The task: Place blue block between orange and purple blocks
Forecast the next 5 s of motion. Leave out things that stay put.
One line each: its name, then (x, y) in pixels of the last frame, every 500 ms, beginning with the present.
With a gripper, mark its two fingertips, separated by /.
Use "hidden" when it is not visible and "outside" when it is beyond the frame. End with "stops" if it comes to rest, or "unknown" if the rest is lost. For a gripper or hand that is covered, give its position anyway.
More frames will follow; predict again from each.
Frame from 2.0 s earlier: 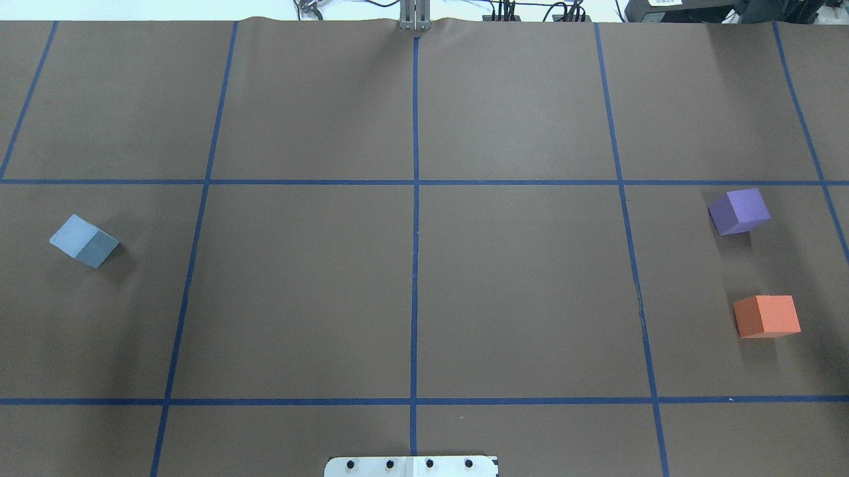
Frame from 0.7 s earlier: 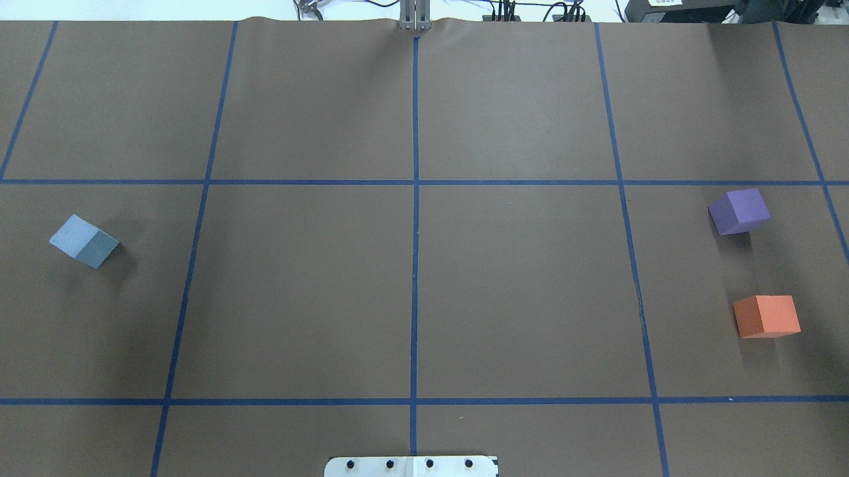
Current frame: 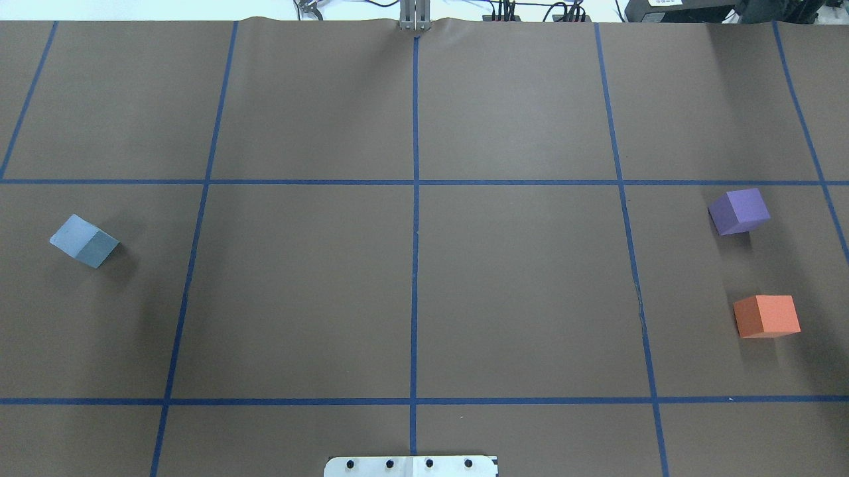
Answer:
light blue block: (84, 241) (84, 241) (84, 241) (85, 241) (105, 235) (179, 228) (332, 245) (400, 249) (415, 256) stops
robot's left gripper: outside (44, 203)/(82, 226) (66, 226)/(102, 250) (73, 240)/(107, 263) (91, 243)/(114, 259) (164, 224)/(191, 236) (321, 251)/(352, 256) (395, 257)/(427, 259) (393, 260)/(442, 261) (372, 225)/(425, 229) (241, 163)/(293, 177)
robot's right gripper: outside outside outside outside outside outside outside outside outside (788, 129)/(839, 123) (634, 139)/(687, 146)

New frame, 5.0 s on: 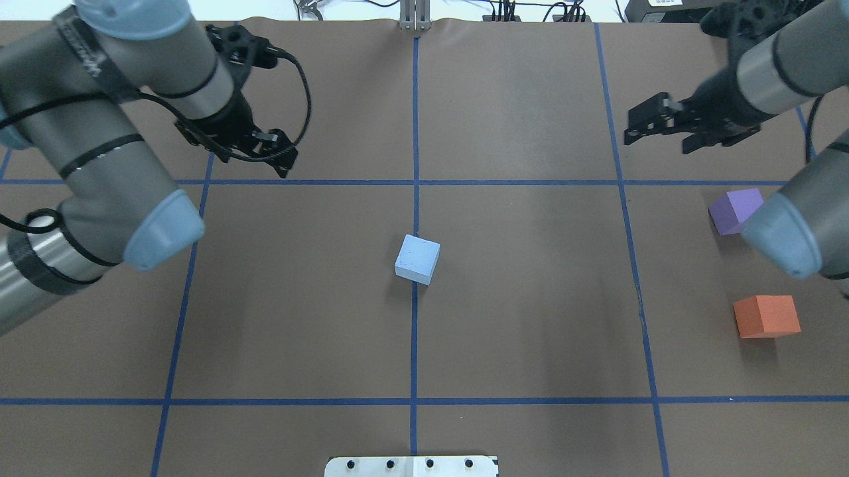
light blue block: (417, 258) (417, 258) (417, 258) (417, 258) (417, 258) (417, 258) (431, 248) (485, 208) (570, 187) (659, 196) (702, 220)
robot's left gripper: (235, 161)/(288, 175) (124, 116)/(180, 130) outside/(9, 139) outside outside outside outside outside outside stops
robot's right gripper: (627, 140)/(681, 148) (499, 189)/(555, 202) (436, 235)/(492, 246) (402, 258)/(454, 268) (390, 256)/(439, 265) (395, 256)/(442, 264) (402, 254)/(433, 260) (434, 213)/(467, 219) (550, 172)/(585, 174) (660, 197)/(696, 196) (731, 227)/(765, 226)

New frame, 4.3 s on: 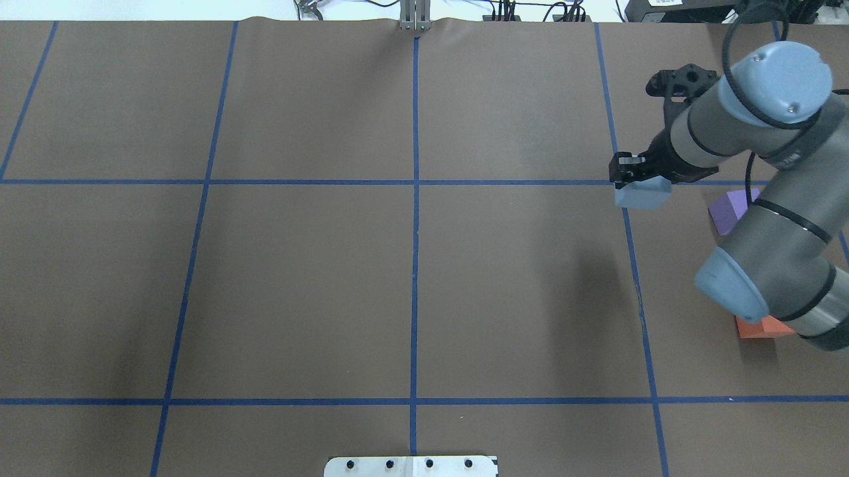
light blue block: (642, 187) (685, 210) (728, 234) (763, 254) (751, 253) (747, 256) stops
robot's right gripper: (617, 184)/(653, 184) (714, 216)/(749, 215) (745, 243)/(778, 243) (737, 250)/(771, 251) (727, 251)/(760, 251) (719, 254)/(761, 252) (729, 238)/(779, 235) (847, 199)/outside outside outside outside

